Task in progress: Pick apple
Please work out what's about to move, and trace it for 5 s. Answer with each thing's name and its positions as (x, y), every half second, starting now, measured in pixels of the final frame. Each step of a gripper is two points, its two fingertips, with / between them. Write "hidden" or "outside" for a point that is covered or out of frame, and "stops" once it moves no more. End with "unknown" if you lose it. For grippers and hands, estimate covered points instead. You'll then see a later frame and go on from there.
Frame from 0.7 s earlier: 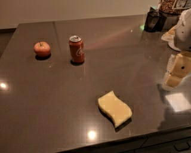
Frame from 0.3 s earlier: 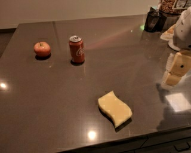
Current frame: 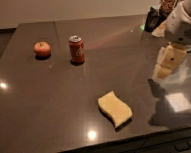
robot gripper: (157, 80)/(153, 33) (136, 65)/(135, 25) (116, 56)/(117, 19) (97, 50)/(100, 15) (78, 48)/(84, 14) (64, 47)/(72, 14) (53, 48)/(62, 16) (44, 51)/(55, 21) (41, 55)/(54, 27) (38, 57)/(54, 33) (34, 59)/(51, 35)

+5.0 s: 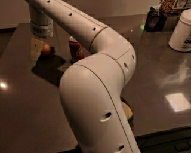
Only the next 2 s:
red apple: (42, 50) (42, 50) (40, 47) (36, 44) (32, 40)
robot gripper: (34, 59)/(51, 35) (34, 60)/(47, 40) (32, 57)/(43, 39) (30, 52)/(40, 35) (28, 48)/(36, 31)

